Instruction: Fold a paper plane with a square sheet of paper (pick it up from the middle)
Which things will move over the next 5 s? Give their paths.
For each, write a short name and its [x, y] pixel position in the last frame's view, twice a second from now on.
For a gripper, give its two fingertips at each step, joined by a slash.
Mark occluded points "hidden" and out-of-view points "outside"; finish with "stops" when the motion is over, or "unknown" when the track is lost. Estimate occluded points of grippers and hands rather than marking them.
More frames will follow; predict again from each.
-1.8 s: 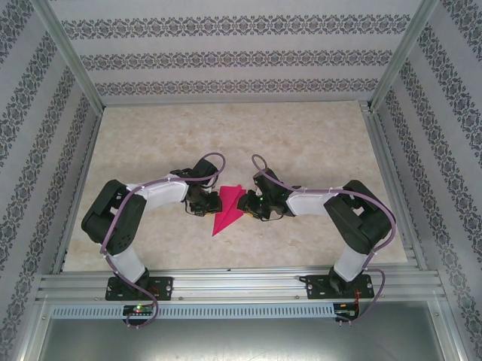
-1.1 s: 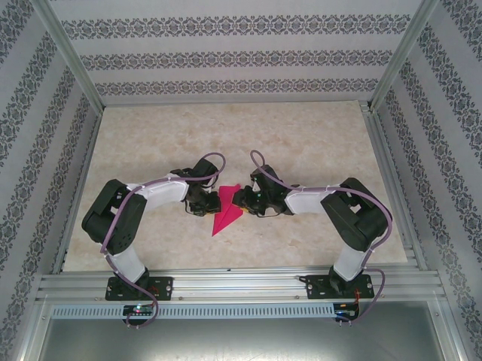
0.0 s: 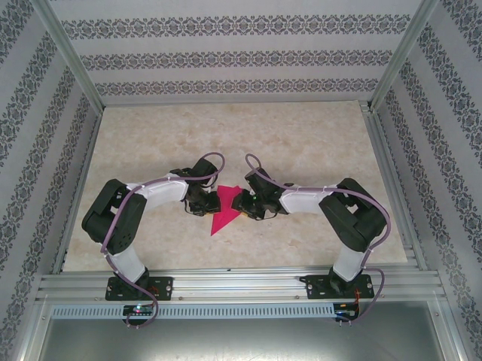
pink folded paper: [227, 206] [227, 206] [226, 206] [224, 204] [222, 202] [221, 201] [224, 197] [238, 179] [233, 188] [227, 198] [222, 207]
robot's left gripper: [214, 213]/[218, 212] [214, 213]/[218, 212] [214, 213]/[218, 212] [213, 213]/[217, 212] [213, 213]/[217, 212] [213, 213]/[217, 212] [213, 213]/[217, 212] [187, 201]/[194, 199] [159, 210]/[169, 204] [156, 211]/[166, 204] [178, 217]/[188, 212]
robot's right gripper: [234, 208]/[240, 211] [238, 206]/[244, 209] [233, 207]/[238, 210] [225, 198]/[232, 202] [224, 195]/[231, 200] [221, 199]/[225, 202] [219, 199]/[220, 199] [238, 179]/[239, 179] [241, 188]/[243, 187] [213, 201]/[229, 198] [219, 201]/[223, 202]

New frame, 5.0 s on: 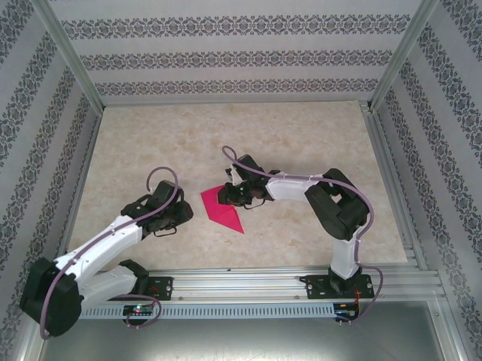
pink folded paper: [222, 207] [223, 206] [224, 205] [224, 205] [224, 205] [225, 205] [225, 202] [224, 199] stops
robot's left gripper: [177, 217]/[188, 212] [196, 211]/[206, 207] [206, 210]/[215, 204] [210, 206]/[217, 201] [213, 203]/[220, 198] [217, 198]/[220, 195] [217, 193]/[218, 193] stops
robot's right gripper: [219, 201]/[223, 202] [225, 197]/[229, 199] [226, 196]/[230, 198] [226, 196]/[229, 198] [226, 196]/[229, 199] [225, 197]/[228, 199] [234, 190]/[241, 192] [220, 225]/[228, 216] [220, 219]/[224, 212] [220, 216]/[224, 211] [223, 212]/[223, 212]

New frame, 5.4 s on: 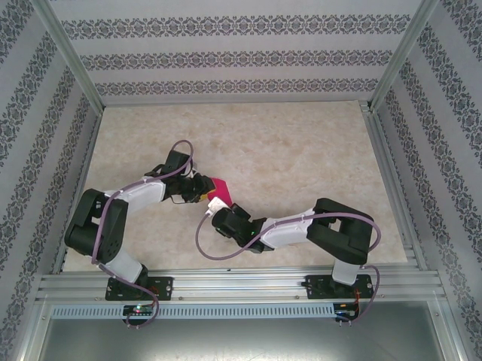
robot's left gripper: [210, 194]/[215, 189] [204, 197]/[214, 189] [211, 196]/[215, 193] [214, 193]/[214, 193] [214, 193]/[214, 193] [214, 192]/[214, 192] [214, 192]/[214, 192] [210, 195]/[215, 191] [192, 190]/[203, 182] [192, 196]/[202, 189] [195, 199]/[204, 192]

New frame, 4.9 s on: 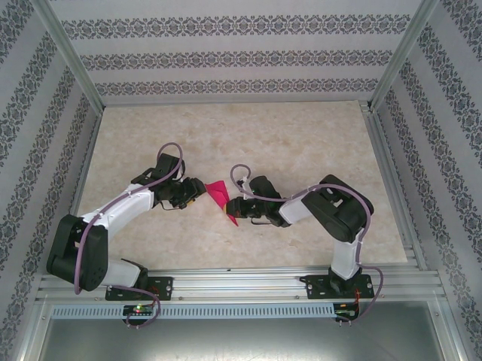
pink folded paper: [221, 198] [225, 196] [227, 196] [228, 195] [230, 194] [233, 193] [236, 193] stops
robot's left gripper: [195, 199]/[204, 192] [199, 197]/[206, 191] [217, 199]/[223, 196] [226, 194]/[231, 190] [228, 193]/[233, 190] [229, 192]/[234, 189] [224, 186]/[230, 183] [226, 192]/[232, 189] [237, 192]/[243, 190] stops
robot's right gripper: [225, 209]/[225, 209] [228, 206]/[228, 206] [230, 205]/[230, 205] [231, 205]/[231, 205] [231, 204]/[232, 205] [236, 206]/[236, 206] [239, 202]/[239, 202] [240, 204]/[240, 204] [241, 204]/[241, 204] [241, 203]/[241, 204] [244, 203]/[246, 205]

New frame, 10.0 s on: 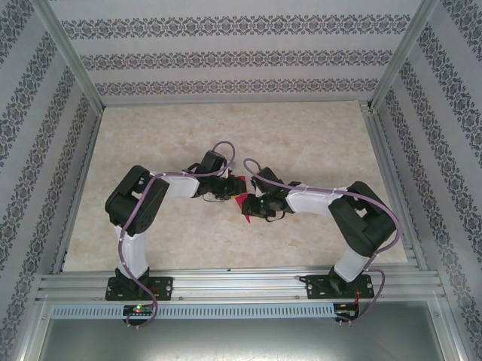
robot's right gripper: [244, 212]/[250, 213] [246, 212]/[250, 213] [245, 210]/[251, 211] [239, 207]/[240, 207] [241, 211]/[242, 212] [242, 214]/[243, 214] [244, 215]/[244, 216] [248, 221]/[248, 221] [256, 229]/[256, 229] [238, 208]/[240, 208] [244, 211]/[244, 211]

